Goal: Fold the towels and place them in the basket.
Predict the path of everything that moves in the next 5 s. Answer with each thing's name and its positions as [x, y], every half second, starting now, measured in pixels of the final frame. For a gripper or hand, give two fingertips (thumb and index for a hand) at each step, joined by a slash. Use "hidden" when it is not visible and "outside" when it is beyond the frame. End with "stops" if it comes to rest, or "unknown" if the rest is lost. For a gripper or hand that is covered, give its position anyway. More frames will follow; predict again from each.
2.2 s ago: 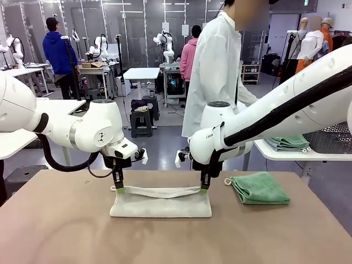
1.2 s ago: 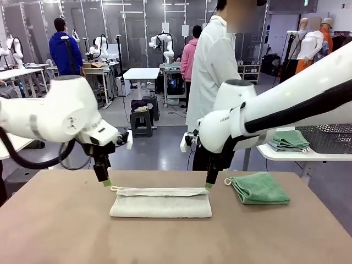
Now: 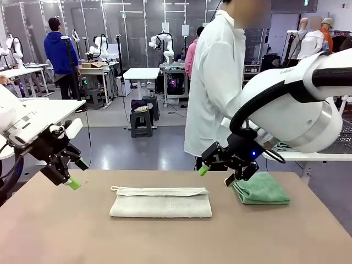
dark gray perforated basket: [332, 135] [332, 135] [332, 135] [332, 135] [332, 135] [332, 135] [327, 133] [306, 123] [282, 112] [278, 112] [277, 112]
robot's right gripper: [225, 186]/[200, 174] [225, 186]/[200, 175] [225, 186]/[200, 175] [222, 192]/[197, 183] [219, 199]/[195, 192] [219, 202]/[196, 197] [218, 202]/[194, 198] [215, 205]/[193, 202] [214, 206]/[196, 204] [211, 208]/[198, 205] [205, 206]/[204, 206]

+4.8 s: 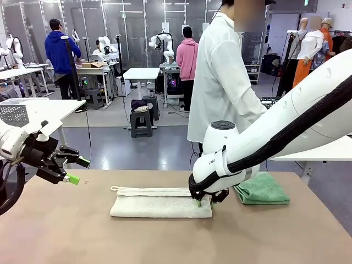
white towel: [161, 203] [162, 203] [171, 203] [182, 203] [183, 201] [175, 201] [165, 200] [161, 201] stops
stack of green and gray towels: hidden hidden hidden [286, 92] [281, 100] hidden hidden hidden hidden hidden hidden
hand on the left: outside outside outside [299, 84]/[296, 89] [293, 90]/[289, 95] outside outside outside [231, 149]/[224, 154] [223, 148]/[216, 152] outside
robot's right gripper: [208, 207]/[202, 206] [205, 206]/[204, 206] [210, 206]/[210, 206] [231, 206]/[230, 206] [218, 181]/[217, 181] [184, 185]/[183, 185] [153, 188]/[152, 188] [146, 193]/[143, 193] [147, 195]/[132, 192] [171, 189]/[151, 183] [202, 196]/[181, 188]

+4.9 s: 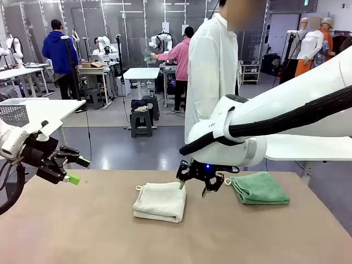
white towel: [161, 202] [161, 202] [161, 202] [161, 202] [161, 202] [161, 202] [161, 202] [161, 203] [161, 203] [162, 203] [194, 189]
hand on the left: outside outside outside outside [159, 156]/[156, 160] [156, 156]/[154, 160] [161, 155]/[158, 158] [167, 152]/[164, 156] [173, 149]/[170, 153] [179, 146]/[176, 150] [183, 145]/[180, 149]
robot's right gripper: [201, 196]/[180, 187] [202, 197]/[181, 189] [202, 196]/[182, 188] [202, 196]/[181, 189] [195, 198]/[175, 190] [192, 205]/[174, 197] [188, 203]/[174, 196] [181, 202]/[178, 200] [180, 201]/[179, 201] [181, 201]/[179, 201] [191, 178]/[190, 178]

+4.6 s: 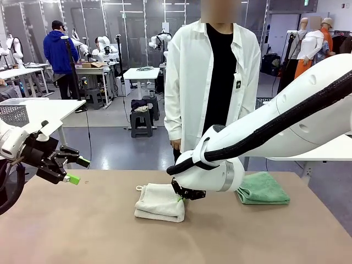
white towel: [162, 203] [202, 185] [234, 176] [245, 169] [243, 166] [242, 166] [248, 171] [253, 176] [257, 179] [260, 183] [260, 183]
hand on the left: [180, 146]/[178, 150] [184, 145]/[181, 148] [183, 145]/[180, 149] [176, 146]/[173, 150] [165, 149]/[163, 152] [159, 151]/[157, 155] [157, 152]/[155, 155] stops
hand on the right: outside outside [233, 148]/[234, 151] [227, 148]/[229, 152] [220, 148]/[222, 151] [215, 146]/[217, 149] [213, 145]/[215, 149] stops
robot's right gripper: [180, 200]/[179, 200] [200, 171]/[199, 171] [242, 158]/[241, 158] [250, 149]/[248, 149] [247, 148]/[246, 148] [246, 147]/[245, 147] [251, 153]/[250, 153] [262, 164]/[262, 163] [275, 172]/[268, 167] [285, 168]/[270, 160] [314, 124]/[293, 118]

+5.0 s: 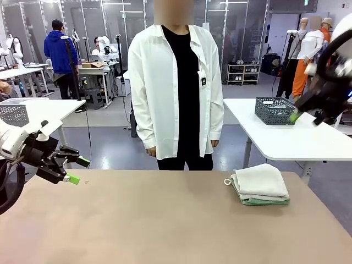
white towel: [260, 183] [260, 183] [260, 183] [260, 183] [260, 183] [259, 179] [258, 181] [264, 150] [270, 119] [276, 89] [278, 108]
green towel: [260, 189] [260, 189] [260, 189] [260, 189] [260, 189] [260, 189] [260, 189] [265, 158] [270, 128] [274, 97] [277, 114]
hand on the left: [157, 153]/[154, 157] [155, 154]/[152, 158] [159, 155]/[157, 159] [171, 157]/[168, 161] [190, 160]/[186, 164] [191, 157]/[188, 162] [185, 161]/[182, 166] [196, 160]/[192, 166] [207, 160]/[203, 165] [218, 160]/[213, 164] [233, 147]/[228, 152]
hand on the right: [211, 144]/[213, 147] [211, 145]/[213, 148] [217, 153]/[220, 157] [236, 160]/[239, 164] [265, 160]/[270, 164] [269, 168]/[280, 175] [267, 180]/[282, 186] [267, 148]/[278, 155] [268, 117]/[274, 124] [268, 85]/[269, 92] [276, 104]/[279, 109]
robot's right gripper: [314, 124]/[293, 118] [345, 98]/[315, 94] [346, 101]/[317, 97] stops

